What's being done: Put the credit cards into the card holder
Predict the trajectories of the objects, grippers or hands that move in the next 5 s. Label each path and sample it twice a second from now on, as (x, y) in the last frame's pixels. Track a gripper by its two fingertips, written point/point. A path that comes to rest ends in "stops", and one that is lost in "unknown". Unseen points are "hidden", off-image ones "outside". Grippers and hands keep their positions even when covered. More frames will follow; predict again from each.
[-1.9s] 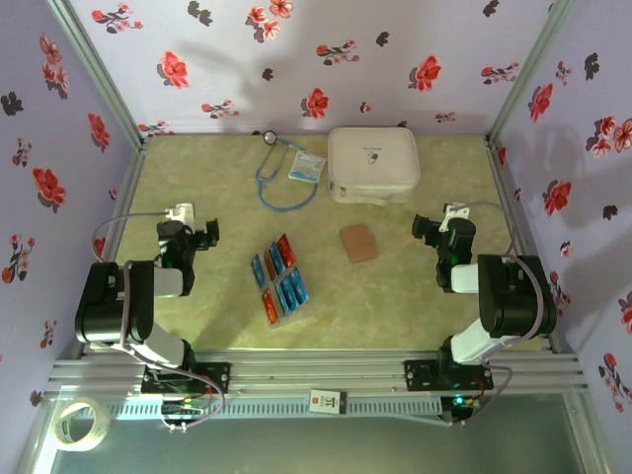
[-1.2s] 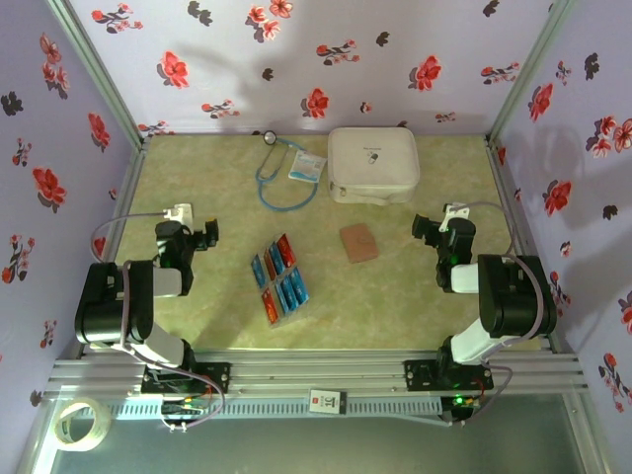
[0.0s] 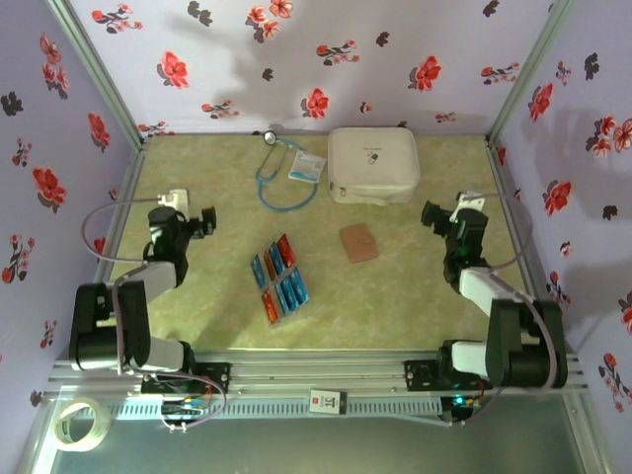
clear rack with red and blue cards: (280, 280) (280, 280) (280, 280) (280, 280) (280, 280) (283, 279) (287, 275) (297, 266) stops
robot's left gripper: (171, 209)/(206, 207) (173, 199)/(207, 188) (203, 255)/(231, 239) (221, 290)/(250, 275) (215, 297)/(248, 285) (223, 299)/(256, 288) (229, 294)/(261, 282) (243, 277)/(274, 266) (240, 264)/(271, 252) (228, 253)/(258, 239) (228, 253)/(258, 239)
robot's right gripper: (435, 203)/(469, 212) (432, 200)/(460, 218) (359, 260)/(389, 262) (341, 285)/(372, 280) (340, 285)/(371, 280) (342, 280)/(375, 276) (347, 277)/(380, 273) (349, 277)/(381, 273) (340, 305)/(367, 297) (304, 340)/(328, 321) (283, 330)/(307, 310)

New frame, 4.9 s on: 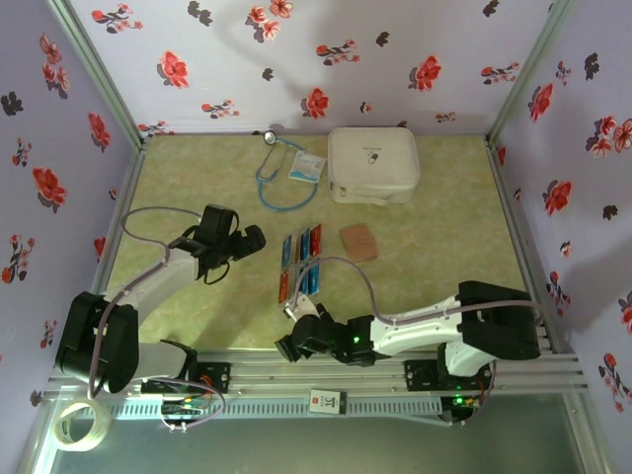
clear rack with red and blue cards: (300, 265) (301, 255) (301, 250) (301, 249) (311, 243) (318, 237) (323, 233) stops
robot's left gripper: (228, 253)/(257, 239) (230, 256)/(260, 243) (235, 256)/(265, 243) (239, 254)/(270, 244) (251, 247)/(283, 239) (270, 234)/(301, 227) (270, 234)/(300, 227) (242, 227)/(272, 216) (232, 239)/(262, 226) (240, 253)/(267, 237) (253, 253)/(281, 239)
robot's right gripper: (283, 336)/(306, 315) (288, 307)/(314, 292) (289, 302)/(315, 288) (289, 300)/(316, 286) (298, 291)/(325, 279) (304, 282)/(332, 272) (302, 284)/(329, 274) (331, 256)/(359, 251) (382, 226)/(402, 243) (381, 247)/(394, 261) (376, 245)/(384, 255)

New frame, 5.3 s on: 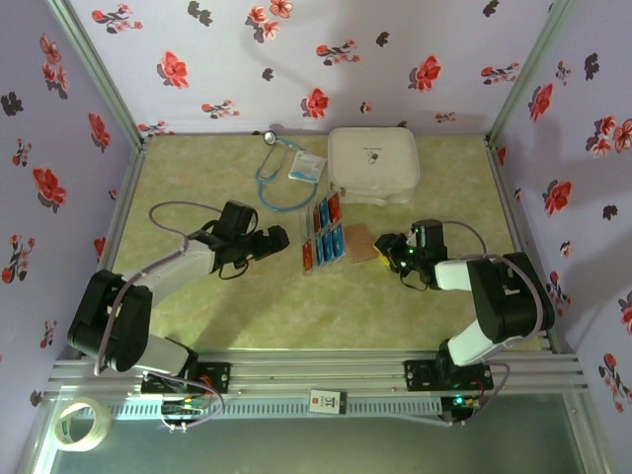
brown leather card holder: (358, 243) (358, 243) (358, 243) (364, 232) (362, 217) (328, 212) (295, 208) (273, 208) (270, 214) (266, 221) (266, 229)
robot's left gripper: (256, 254)/(284, 241) (258, 255)/(287, 242) (259, 255)/(288, 243) (260, 254)/(288, 242) (263, 237)/(291, 224) (251, 214)/(270, 193) (255, 208)/(262, 191) (258, 197)/(260, 187) (258, 191)/(258, 190) (256, 205)/(257, 204) (259, 211)/(260, 210)
robot's right gripper: (375, 244)/(380, 253) (374, 244)/(379, 252) (373, 247)/(375, 250) (380, 238)/(380, 238) (392, 208)/(392, 208) (331, 203)/(331, 203) (300, 204)/(300, 204) (288, 199)/(288, 199) (289, 204)/(290, 205) (303, 212)/(320, 217) (285, 237)/(309, 236)

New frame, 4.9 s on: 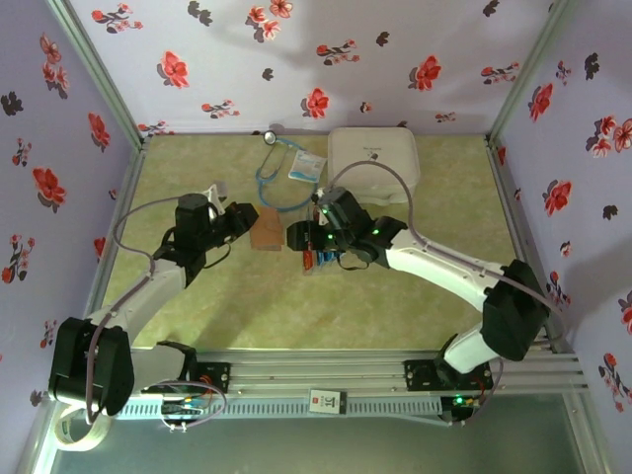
brown leather card holder: (266, 228) (269, 231) (272, 234) (273, 234) (274, 233) (275, 233) (278, 237) (280, 241) (283, 247) (283, 259) (285, 271)
robot's left gripper: (257, 210)/(258, 209) (263, 213)/(264, 212) (265, 216)/(267, 215) (266, 215)/(267, 214) (266, 214)/(267, 214) (268, 213)/(269, 213) (268, 214)/(269, 213) (265, 232)/(272, 226) (264, 238)/(273, 229) (265, 241)/(272, 235) (263, 249)/(271, 243)
robot's right gripper: (291, 237)/(315, 236) (271, 234)/(295, 231) (282, 233)/(300, 230) (304, 225)/(326, 225) (291, 229)/(304, 230) (297, 233)/(301, 233) (299, 235)/(299, 235) (297, 232)/(297, 232) (293, 233)/(293, 233) (291, 235)/(291, 235) (296, 253)/(296, 253)

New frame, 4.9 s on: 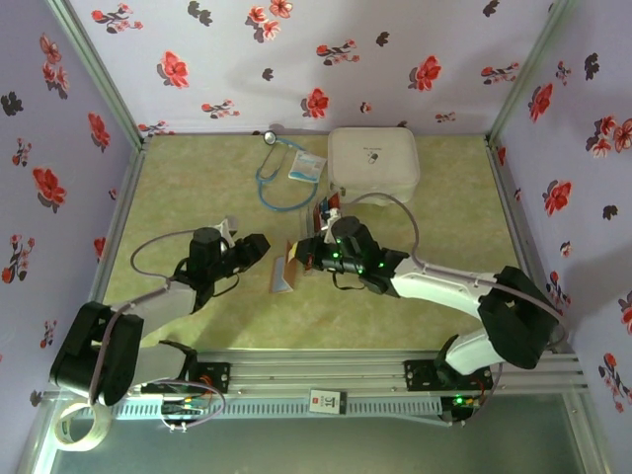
brown leather card holder: (283, 269) (289, 282) (294, 290) (297, 292) (301, 293) (304, 294) (305, 294) (306, 294) (306, 289) stops
robot's left gripper: (264, 247)/(271, 241) (263, 262)/(272, 255) (265, 272)/(277, 266) (269, 282)/(283, 276) (276, 281)/(285, 277) (277, 277)/(285, 274) (279, 275)/(283, 272) (282, 274)/(282, 274) (286, 267)/(286, 267) (290, 266)/(290, 266) (278, 271)/(278, 271)
robot's right gripper: (295, 250)/(295, 250) (309, 268)/(309, 268) (328, 277)/(328, 277) (338, 284)/(338, 284) (342, 289)/(342, 289) (346, 293)/(346, 293) (346, 294)/(346, 294) (347, 295)/(347, 295) (339, 292)/(339, 292) (333, 290)/(334, 290) (333, 279)/(339, 280)

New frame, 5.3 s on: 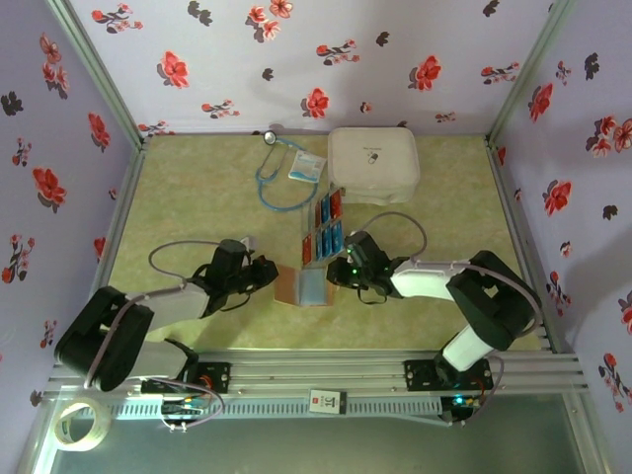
robot's left gripper: (277, 269)/(277, 269) (280, 264)/(280, 264) (276, 271)/(276, 271) (274, 274)/(276, 273) (261, 271)/(276, 266) (277, 254)/(292, 248) (284, 273)/(298, 266) (282, 280)/(296, 274) (281, 280)/(295, 274) (296, 264)/(309, 259) (293, 288)/(307, 282)
robot's right gripper: (330, 273)/(335, 274) (329, 266)/(336, 269) (332, 272)/(342, 275) (313, 282)/(321, 283) (311, 279)/(319, 280) (311, 279)/(318, 279) (318, 279)/(325, 280) (323, 281)/(329, 281) (321, 289)/(325, 289) (325, 294)/(329, 294) (326, 295)/(329, 296)

